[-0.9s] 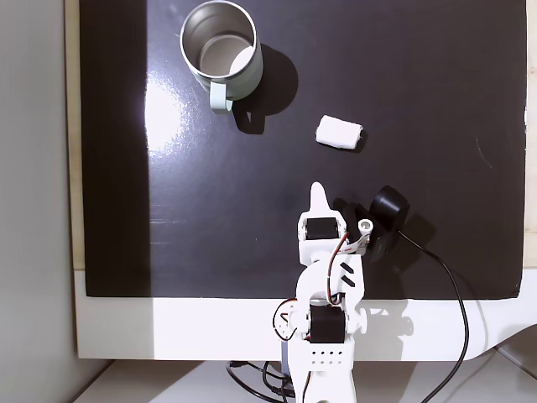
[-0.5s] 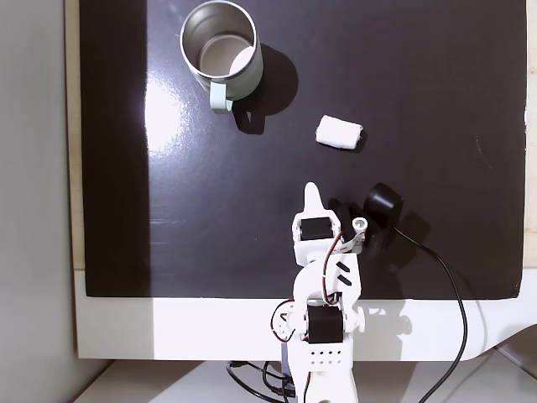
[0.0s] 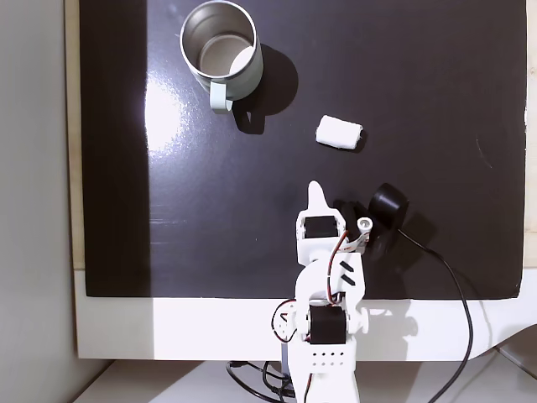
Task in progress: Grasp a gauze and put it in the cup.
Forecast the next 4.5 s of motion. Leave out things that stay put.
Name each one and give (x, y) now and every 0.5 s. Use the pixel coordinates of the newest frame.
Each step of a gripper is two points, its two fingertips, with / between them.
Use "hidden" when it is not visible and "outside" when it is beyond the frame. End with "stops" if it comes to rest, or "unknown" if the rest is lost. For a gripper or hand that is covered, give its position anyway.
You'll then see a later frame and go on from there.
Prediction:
gripper: (318, 182)/(318, 182) (324, 151)/(335, 116) (337, 147)/(358, 104) (329, 155)/(345, 116) (328, 155)/(331, 149) (320, 130)/(322, 123) (287, 89)/(288, 82) (260, 33)/(261, 25) (211, 24)/(211, 16) (203, 34)/(203, 23)

